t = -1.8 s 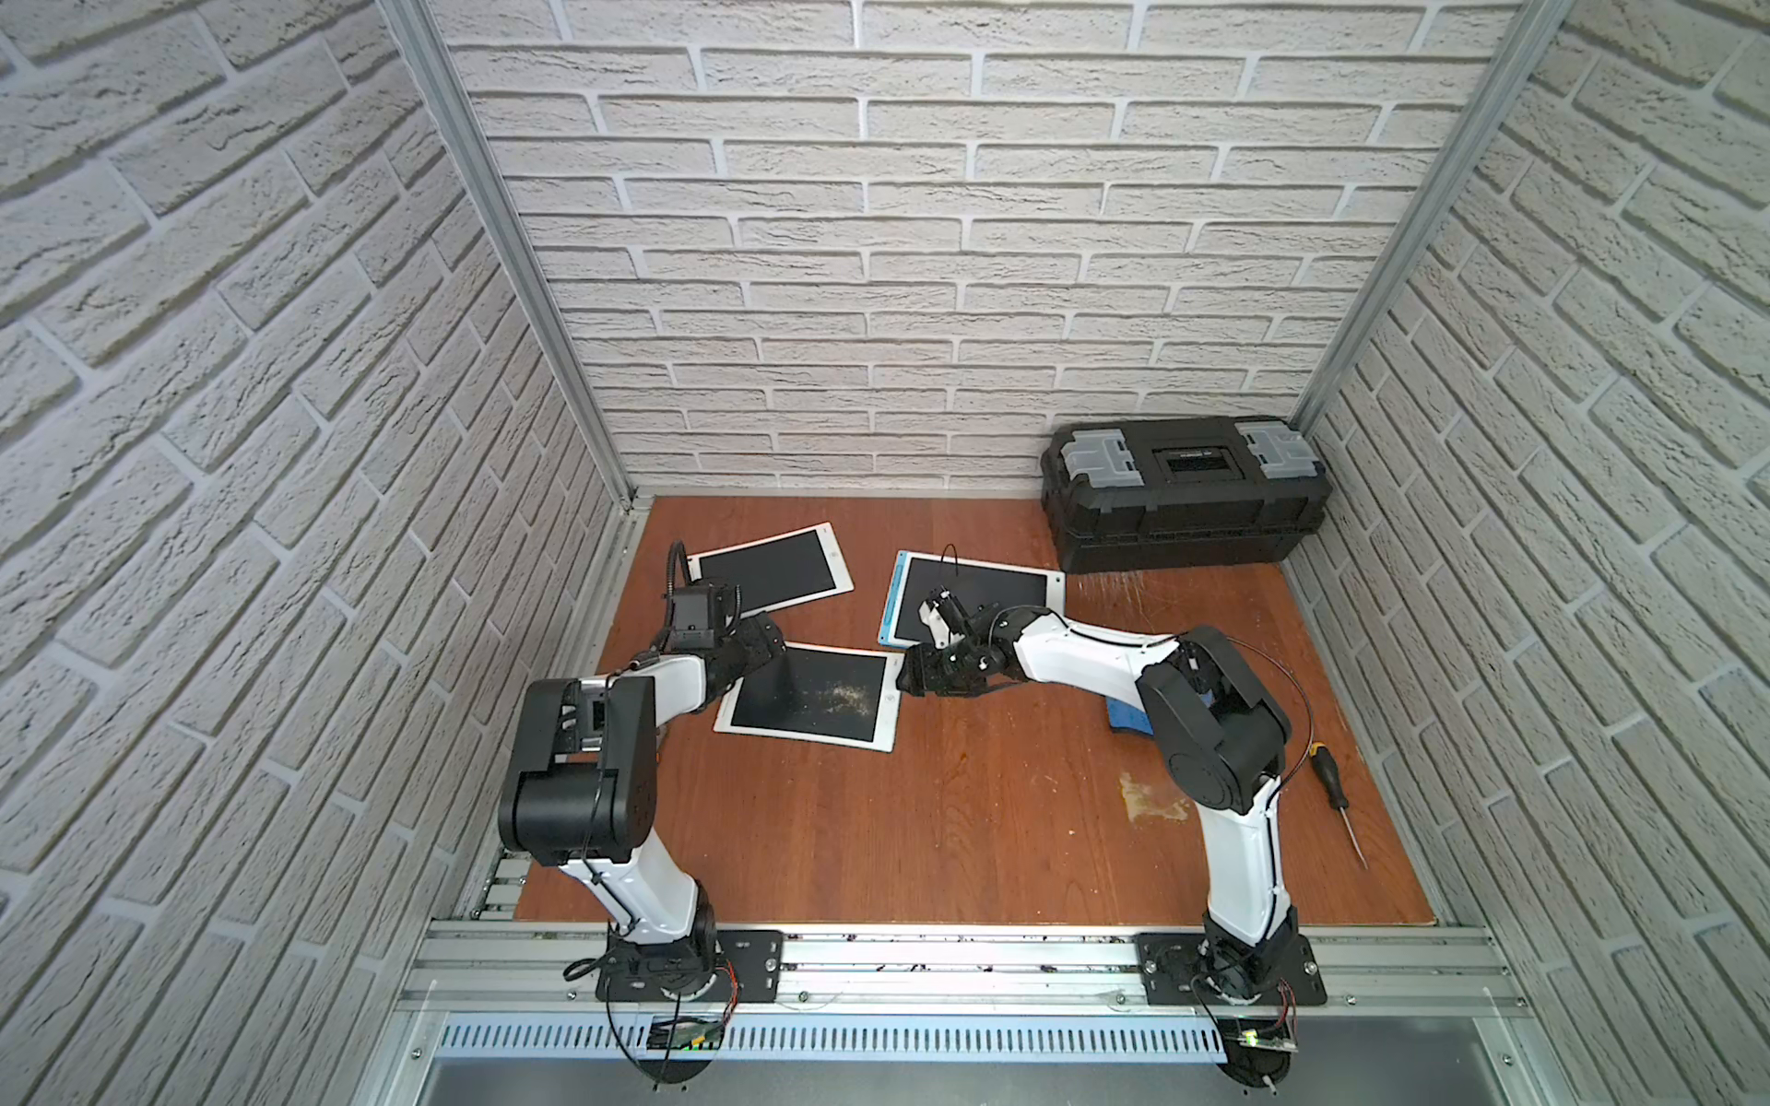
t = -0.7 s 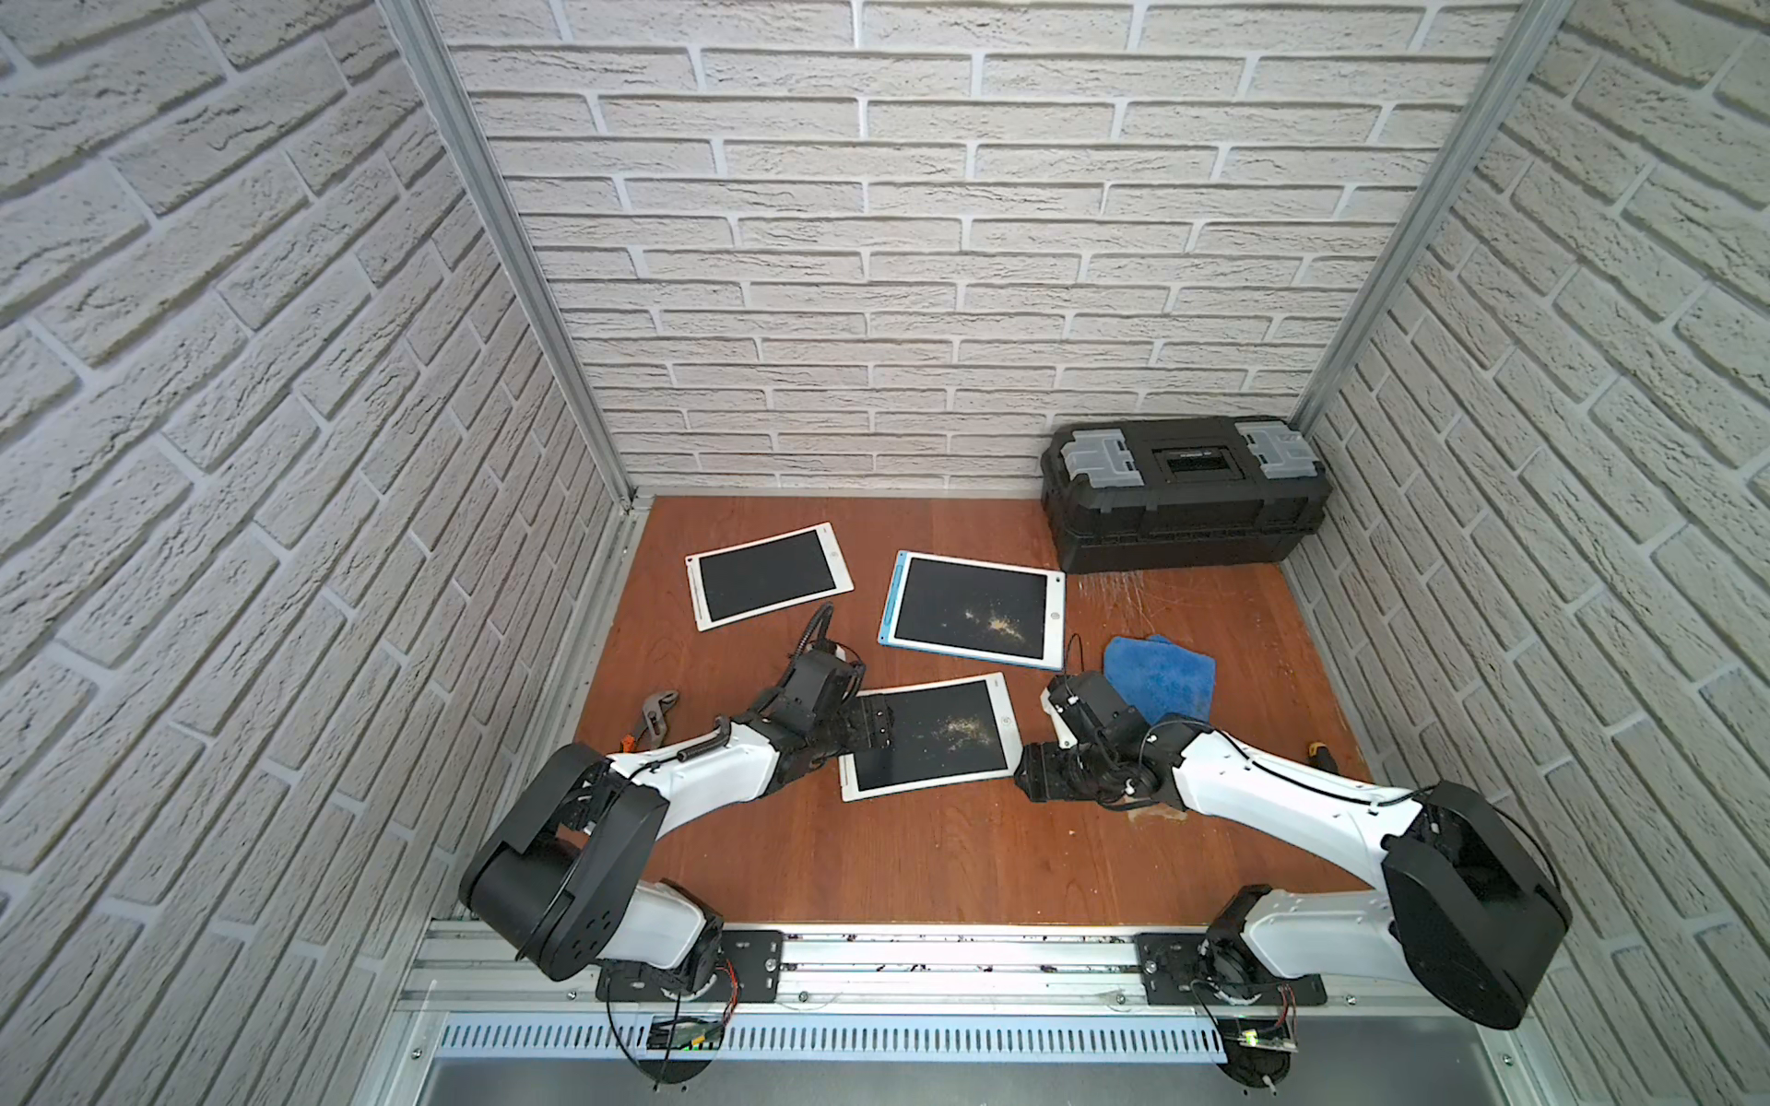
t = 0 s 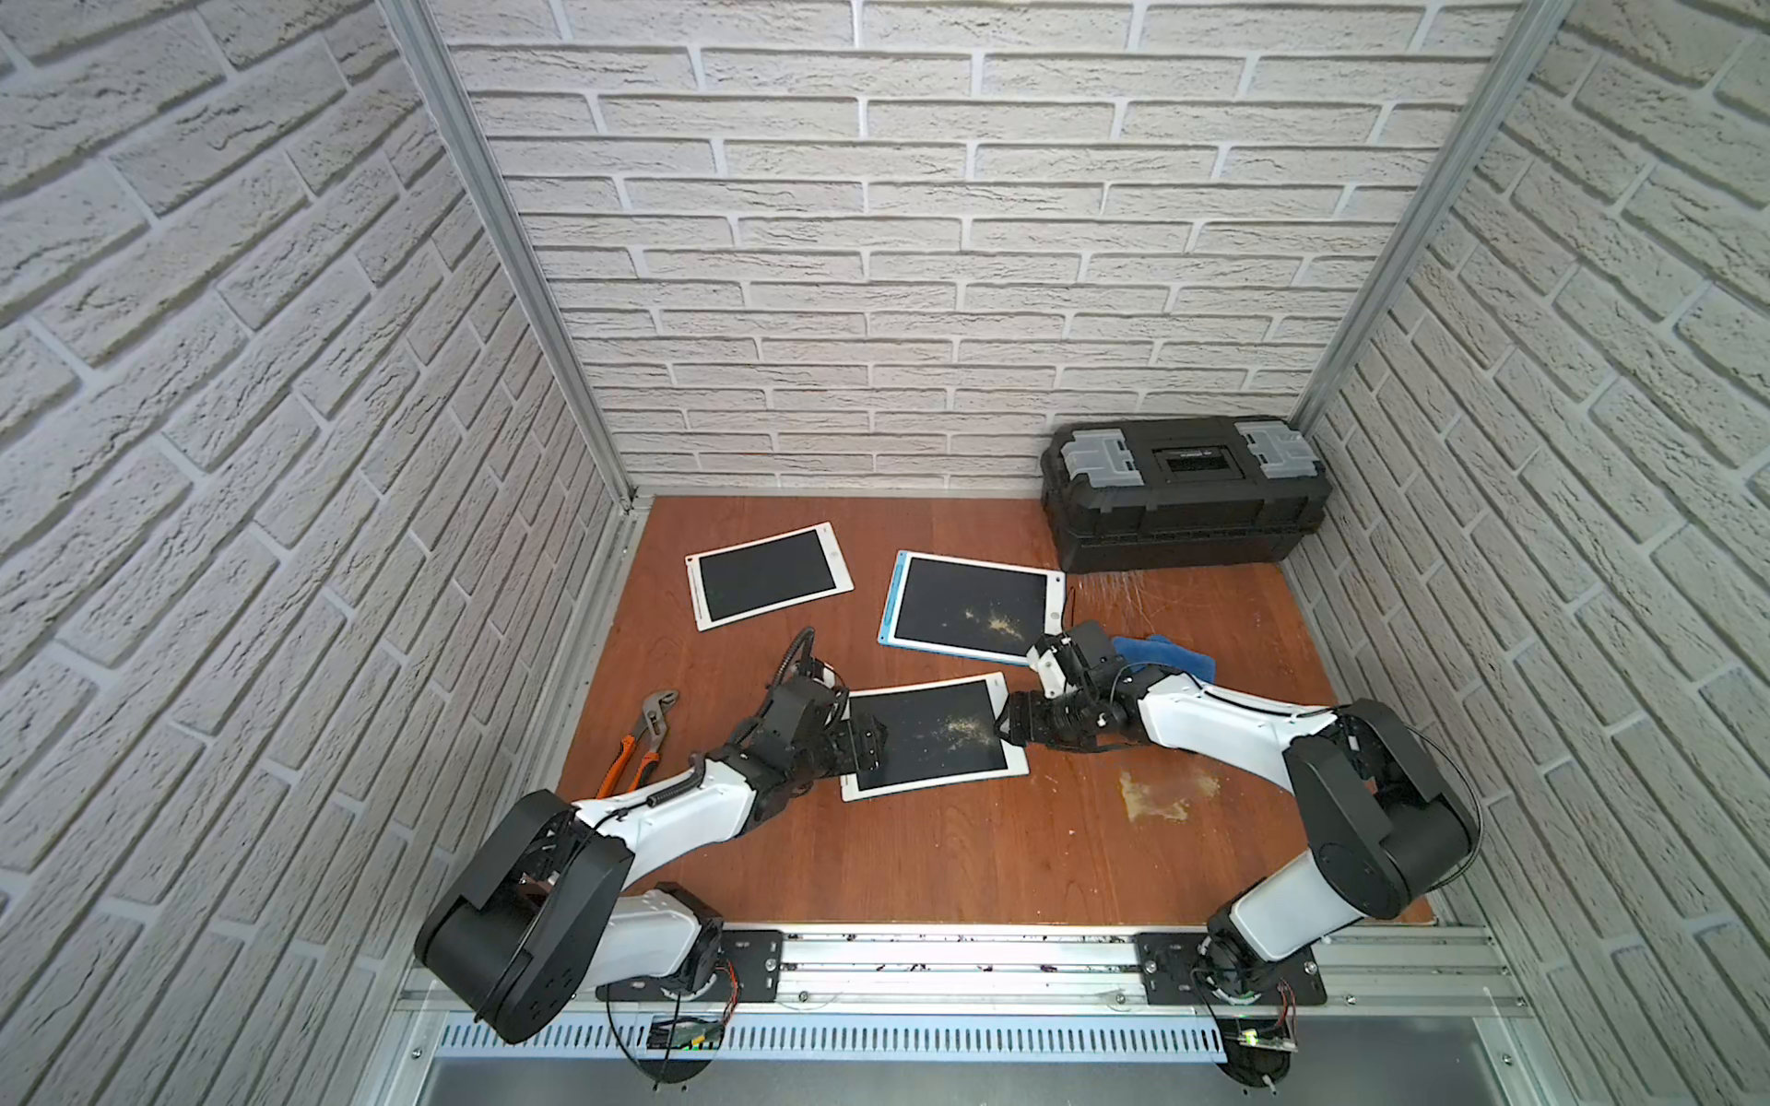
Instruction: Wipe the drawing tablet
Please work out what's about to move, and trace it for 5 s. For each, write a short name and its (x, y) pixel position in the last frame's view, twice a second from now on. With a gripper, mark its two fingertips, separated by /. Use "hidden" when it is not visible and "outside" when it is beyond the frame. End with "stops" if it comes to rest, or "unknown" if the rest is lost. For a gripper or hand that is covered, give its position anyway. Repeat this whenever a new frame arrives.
white-framed drawing tablet: (929, 735) (935, 733) (962, 766) (971, 779) stops
blue cloth: (1159, 686) (1159, 686) (1159, 686) (1159, 686) (1155, 689) (1153, 691) (1153, 691) (1222, 683) hidden hidden (1134, 672)
robot's left gripper: (830, 749)/(885, 738) (845, 740)/(897, 731) (878, 750)/(931, 748) (859, 788)/(916, 786) (820, 807)/(879, 801) (832, 771)/(894, 769) (820, 771)/(879, 767) stops
robot's right gripper: (995, 731)/(1037, 736) (984, 738)/(1021, 744) (1019, 786)/(1059, 792) (1023, 795)/(1064, 800) (1108, 682)/(1172, 705) (1145, 685)/(1209, 713) (1140, 692)/(1186, 715) (1253, 662)/(1260, 665) (1272, 665)/(1278, 666) (1186, 656)/(1191, 657) (1140, 663)/(1152, 665)

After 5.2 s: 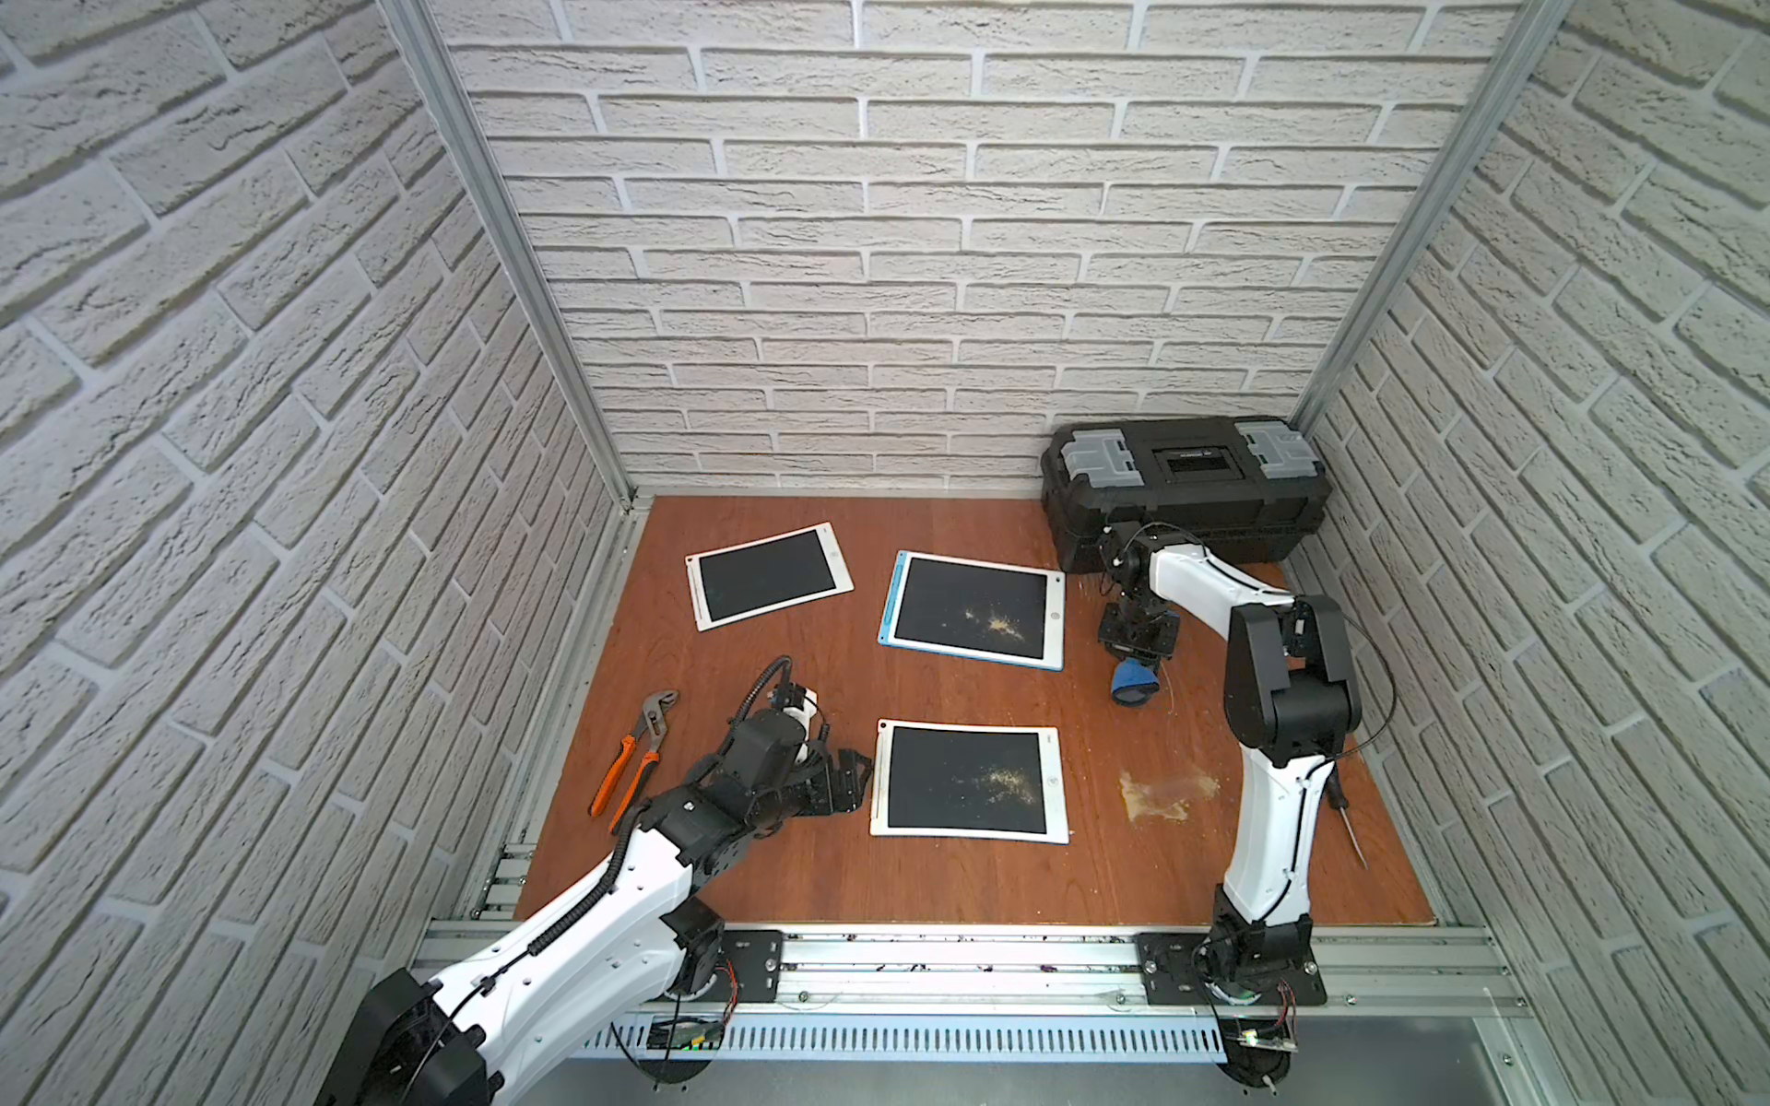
blue cloth: (1134, 672) (1115, 667) (1105, 658) (1101, 649) (1101, 644) (1087, 647) (1087, 647) (1158, 686) (1148, 688) (1100, 684) (1023, 708)
robot's left gripper: (809, 769)/(868, 766) (805, 776)/(865, 772) (806, 773)/(866, 769) (807, 771)/(867, 766) (807, 772)/(867, 767) (809, 766)/(868, 762) (803, 765)/(861, 757) (803, 775)/(861, 764) (824, 757)/(884, 753) stops
robot's right gripper: (1125, 660)/(1139, 664) (1096, 654)/(1119, 662) (1090, 649)/(1119, 660) (1093, 640)/(1124, 653) (1091, 652)/(1123, 665) (1075, 646)/(1108, 653) (1087, 649)/(1092, 650) (1186, 663)/(1193, 666) (1140, 700)/(1148, 701) (1101, 701)/(1109, 700) (1035, 715)/(1042, 713)

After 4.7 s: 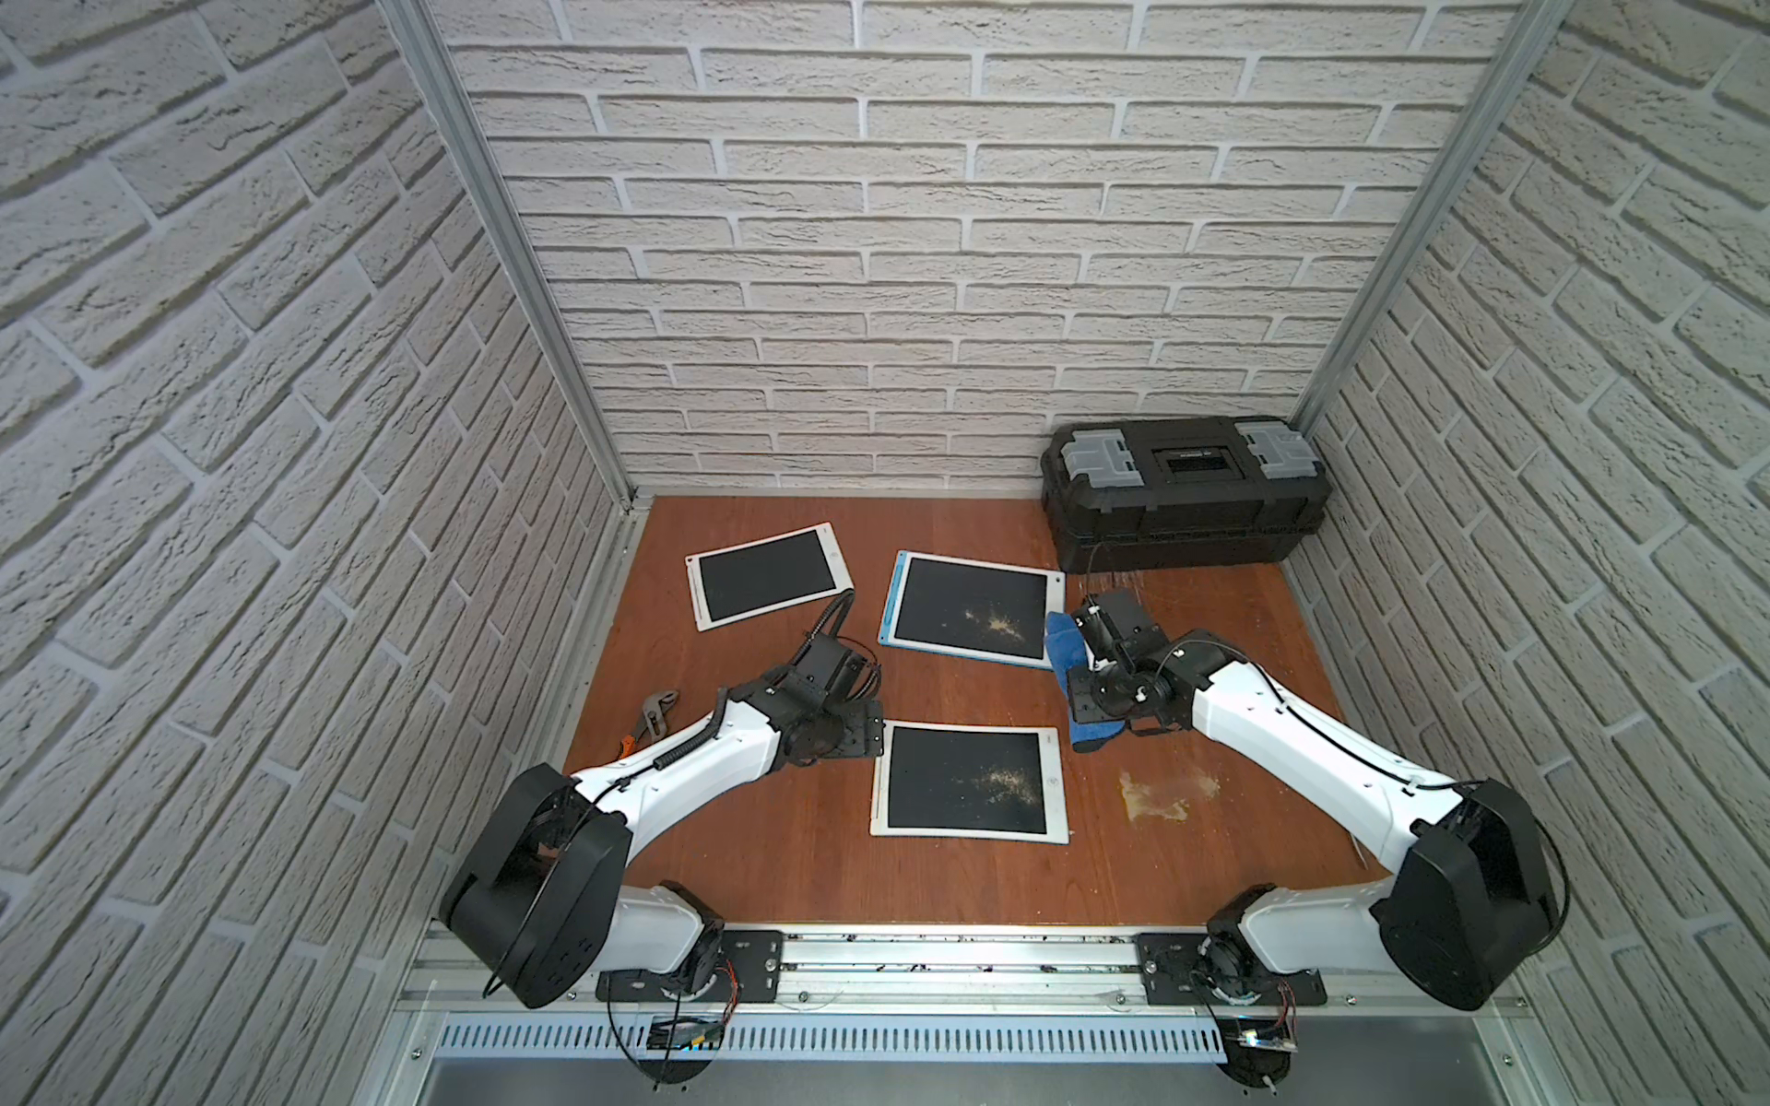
blue cloth: (1084, 683) (983, 724) (903, 758) (909, 762) (920, 769) (930, 774) (940, 777) (954, 777) (970, 777) (996, 771) (1078, 768)
robot's left gripper: (815, 736)/(877, 732) (824, 750)/(877, 749) (828, 771)/(880, 774) (838, 768)/(886, 773) (841, 766)/(886, 772) (843, 765)/(888, 771) (857, 752)/(898, 757) (866, 753)/(909, 759) stops
robot's right gripper: (1084, 696)/(1091, 695) (990, 730)/(997, 728) (902, 761)/(909, 759) (905, 757)/(912, 756) (919, 774)/(926, 774) (915, 783)/(922, 784) (944, 784)/(951, 785) (960, 784)/(967, 785) (971, 784)/(978, 784) (988, 788)/(996, 789) (1081, 776)/(1088, 778)

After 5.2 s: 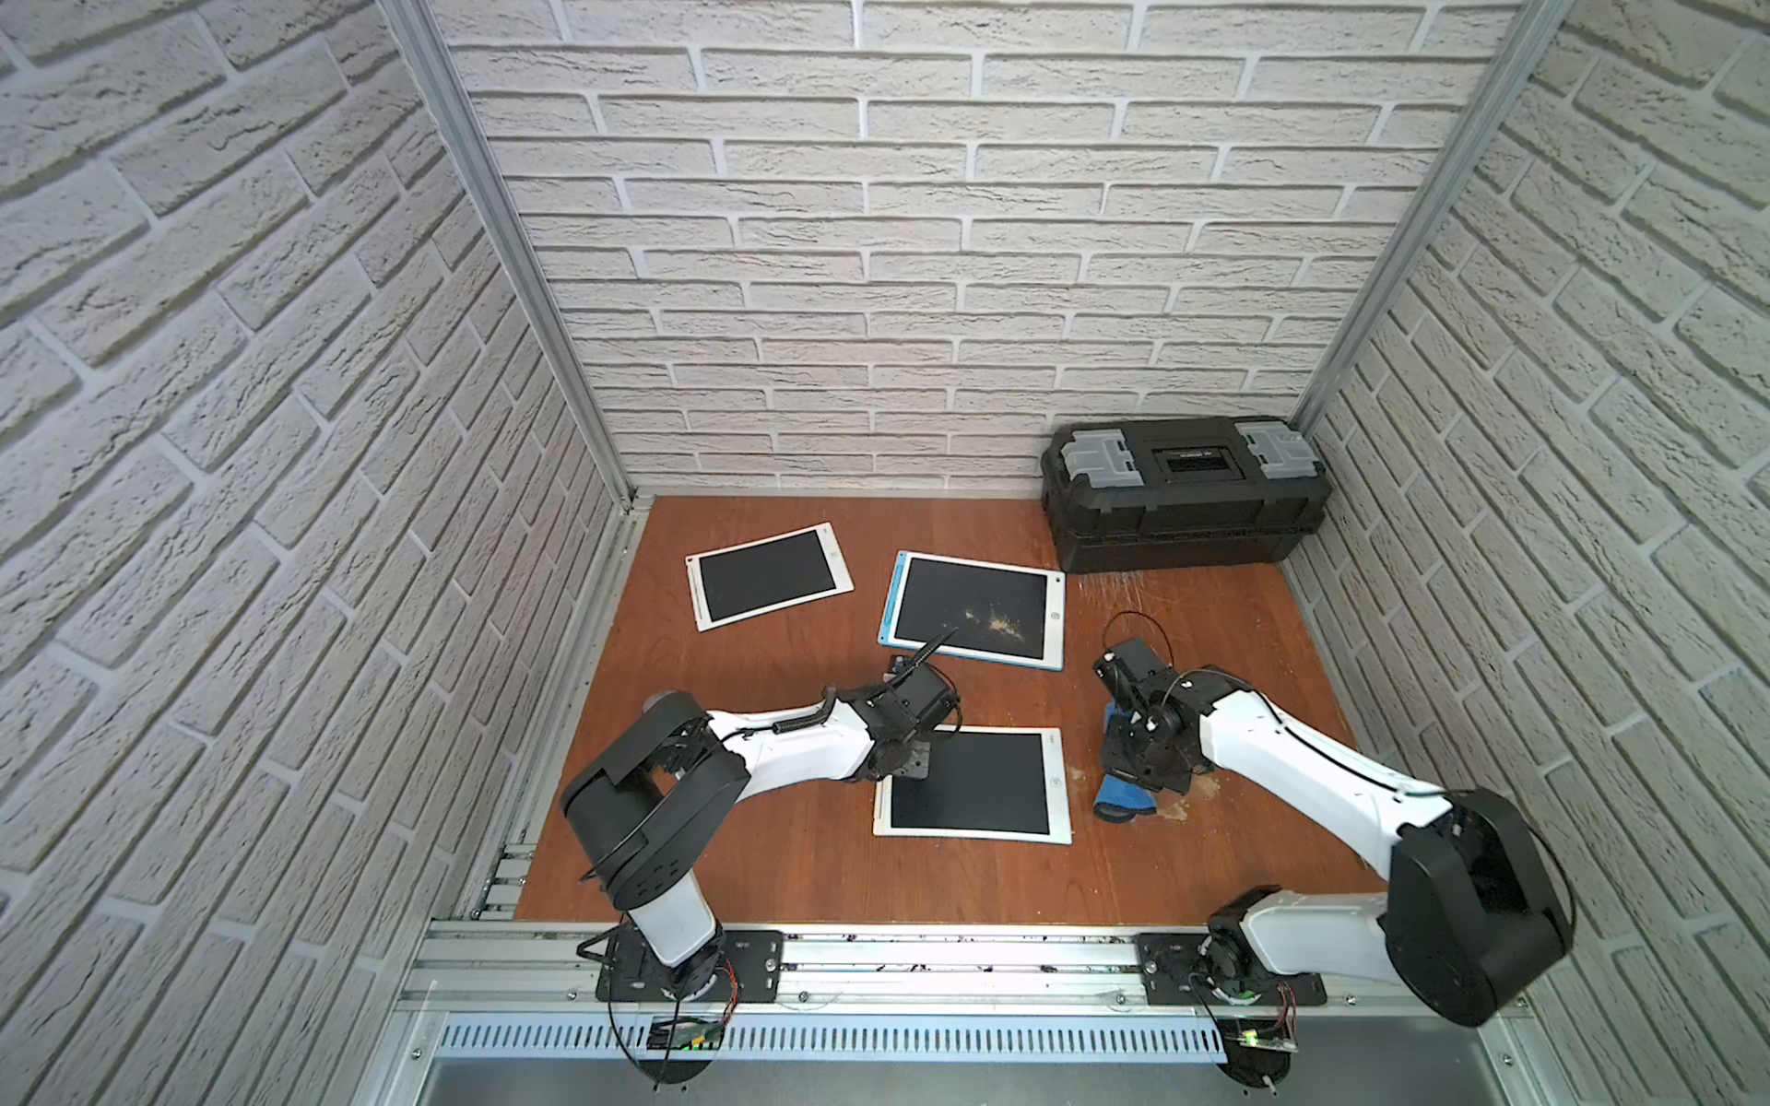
white-framed drawing tablet: (971, 780) (971, 780) (971, 780) (971, 780) (971, 780) (971, 780) (961, 777) (944, 775) (948, 784) (951, 793) (941, 726)
blue cloth: (1123, 771) (1095, 771) (1164, 735) (1159, 719) (1161, 701) (1165, 674) stops
robot's left gripper: (876, 763)/(911, 768) (875, 766)/(911, 771) (831, 778)/(880, 781) (827, 778)/(874, 776) (833, 772)/(875, 766) (854, 772)/(892, 764) (865, 760)/(898, 750) (859, 754)/(890, 743) (857, 767)/(880, 758) (863, 777)/(867, 775) (879, 707)/(884, 707)
robot's right gripper: (1125, 771)/(1132, 773) (1093, 752)/(1101, 752) (1168, 718)/(1176, 719) (1162, 683)/(1190, 682) (1061, 712)/(1119, 710) (1027, 779)/(1072, 776) (1027, 773)/(1070, 779) (994, 766)/(1025, 777) (1014, 781)/(1046, 793) (1015, 780)/(1046, 793) (1052, 732)/(1090, 746)

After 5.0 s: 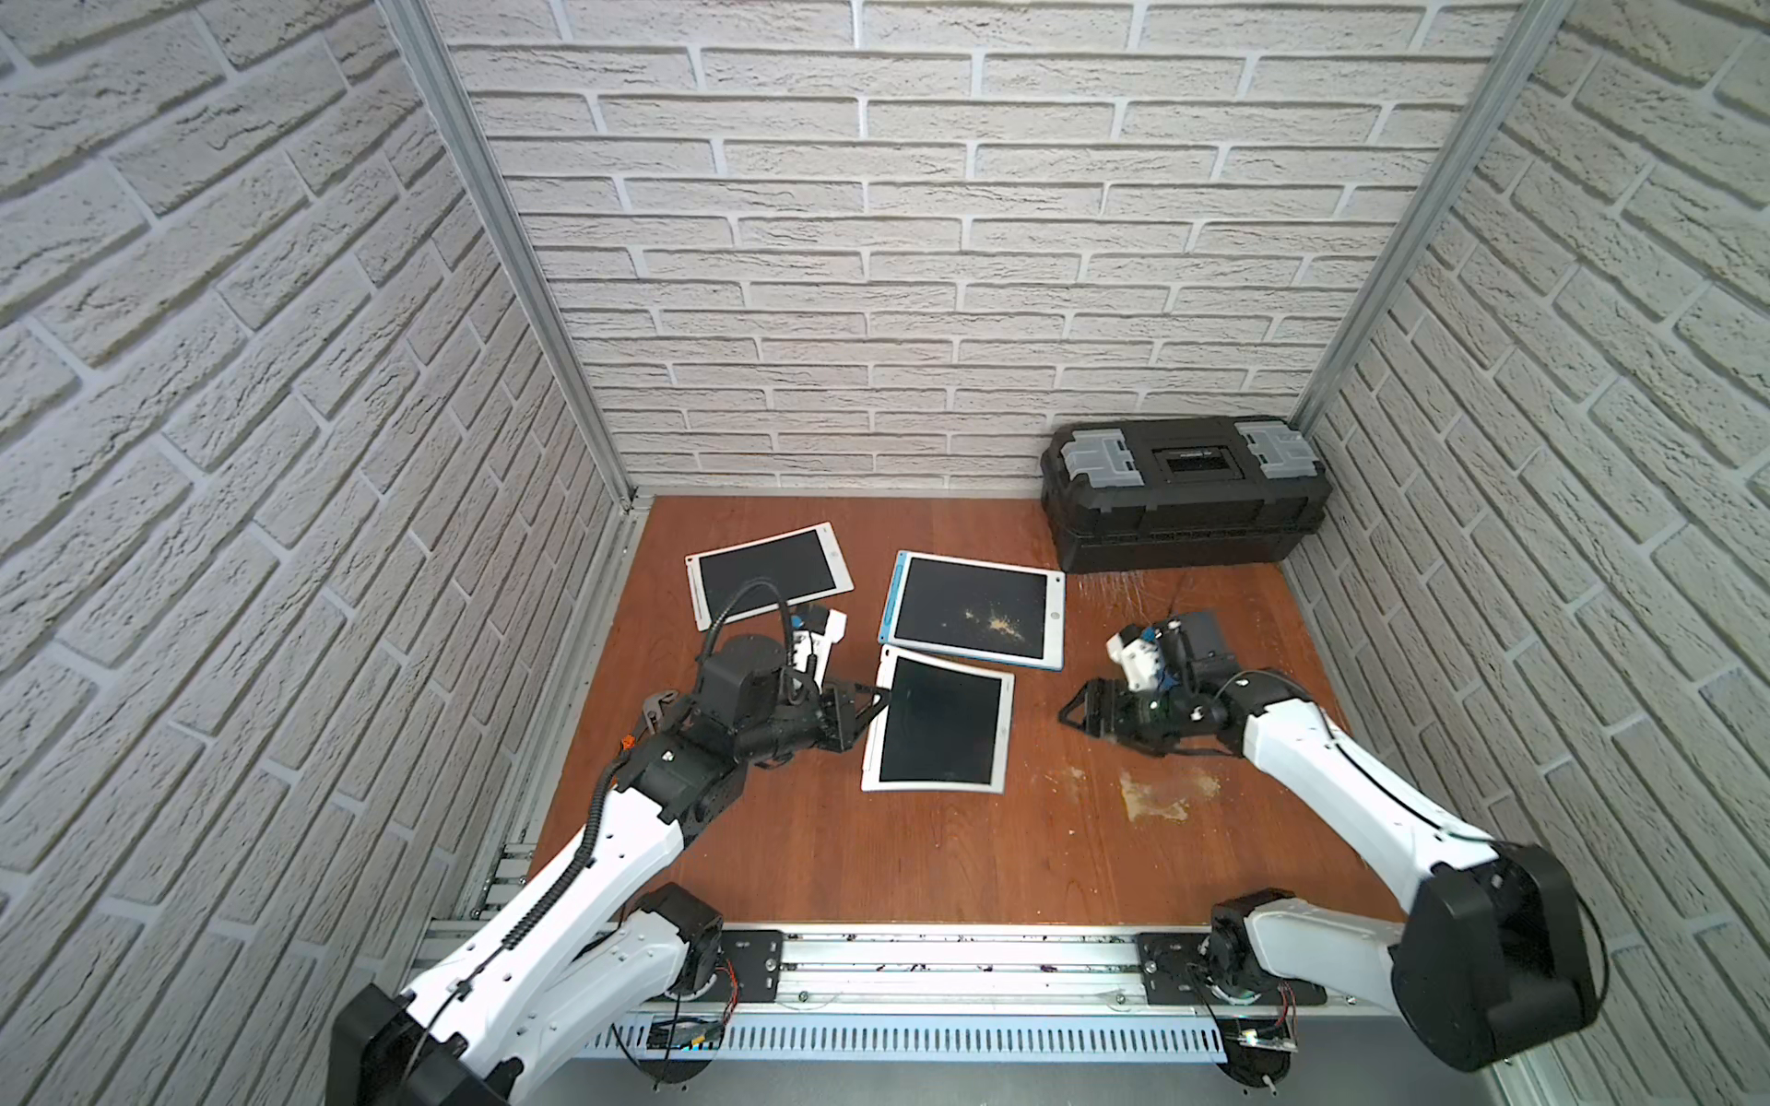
white-framed drawing tablet: (940, 722) (987, 730) (926, 755) (941, 781) (956, 806) (971, 832) stops
blue cloth: (1167, 664) (1153, 686) (1153, 686) (1106, 708) (1059, 730) (1012, 752) (986, 793) (959, 833) (932, 874) (1017, 832) (1081, 809)
robot's left gripper: (885, 698)/(890, 698) (975, 731)/(978, 739) (936, 768)/(937, 775) (938, 842)/(936, 848) (949, 856)/(947, 862) (936, 884)/(934, 889) (922, 891)/(919, 896) stops
robot's right gripper: (1061, 718)/(1102, 732) (1147, 689)/(1208, 713) (1145, 701)/(1209, 726) (1136, 676)/(1193, 702) (1155, 698)/(1160, 700) (1007, 763)/(1012, 761) (950, 854)/(955, 852) (991, 788)/(997, 787) (936, 894)/(941, 890) (1055, 817)/(1062, 816) (1063, 816)/(1071, 815)

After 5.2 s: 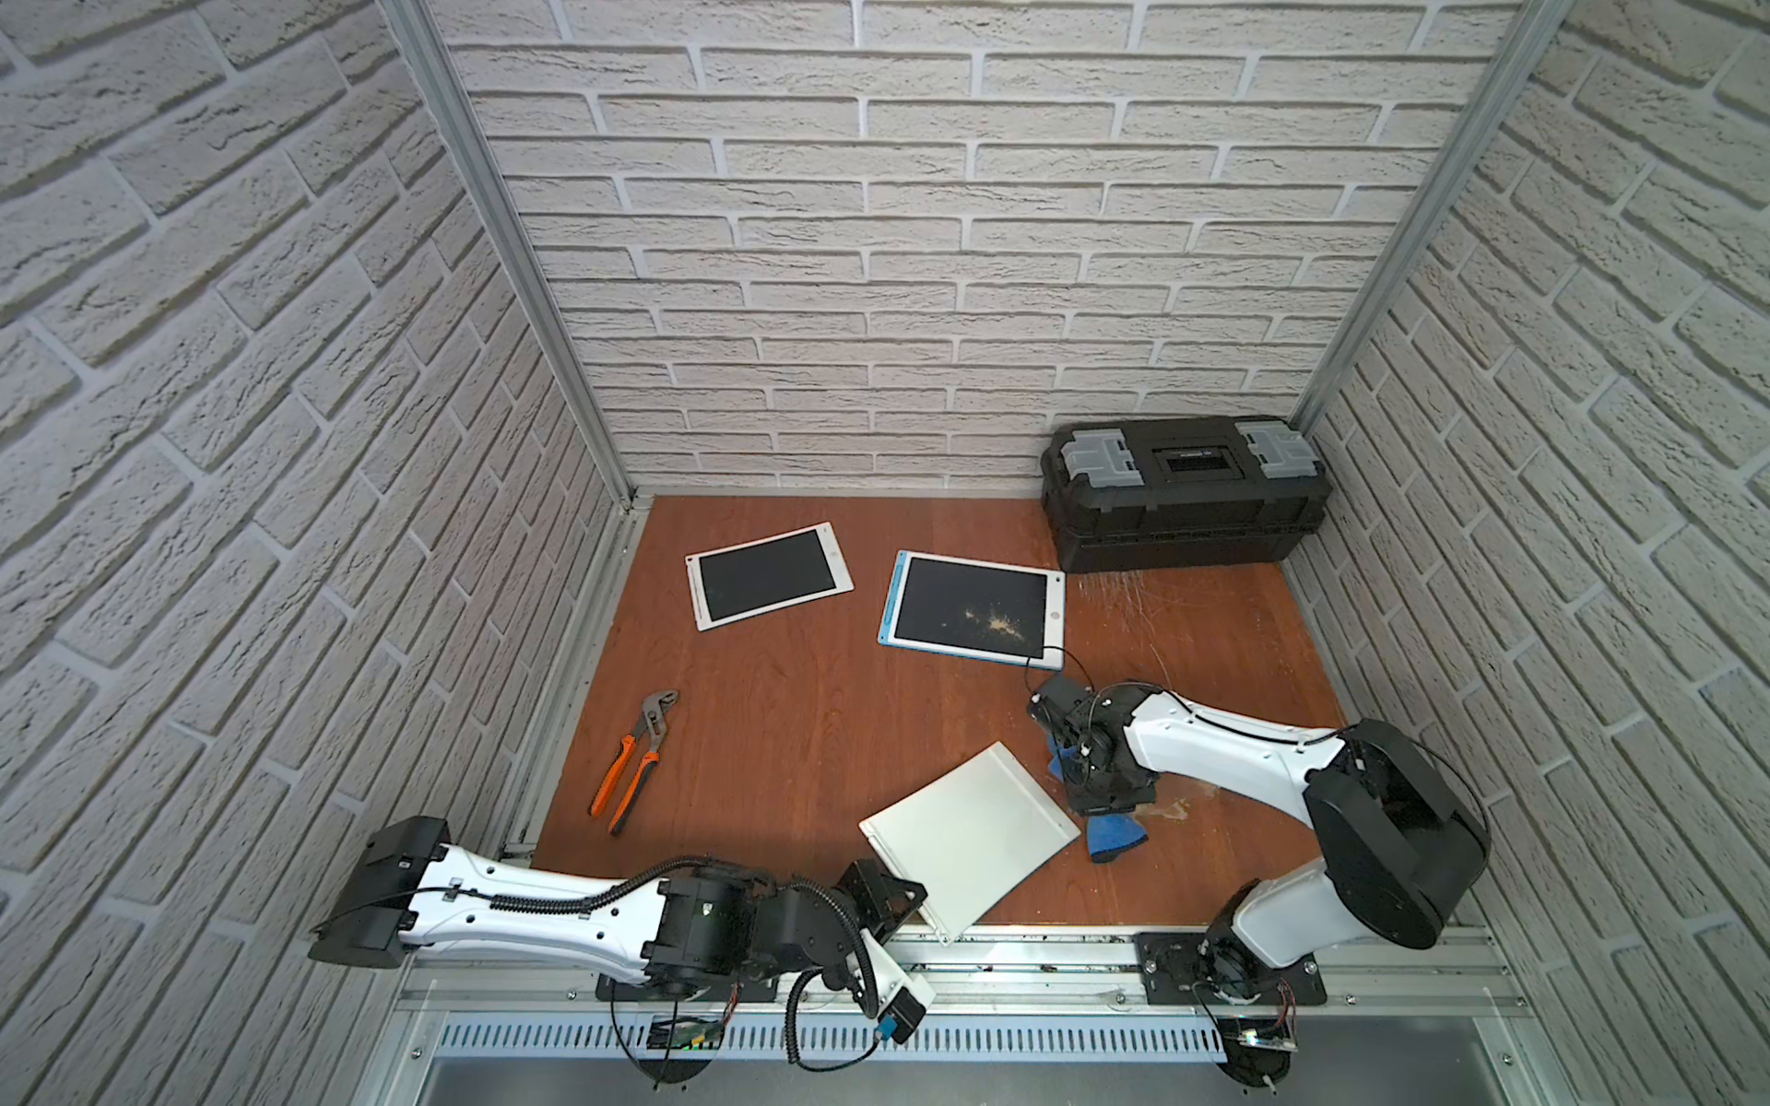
blue cloth: (1098, 805) (1073, 791) (1070, 780) (1048, 784) (1039, 785) (1024, 779) (1039, 793) (1070, 814) (1013, 790) (974, 812) (949, 827)
robot's right gripper: (1102, 804)/(1110, 803) (1077, 799)/(1085, 799) (1070, 791)/(1078, 791) (1092, 801)/(1100, 800) (1061, 766)/(1069, 765) (984, 742)/(992, 741) (1036, 777)/(1044, 776) (1079, 809)/(1087, 807) (993, 761)/(1001, 759) (915, 877)/(921, 871) (1021, 795)/(1029, 794)

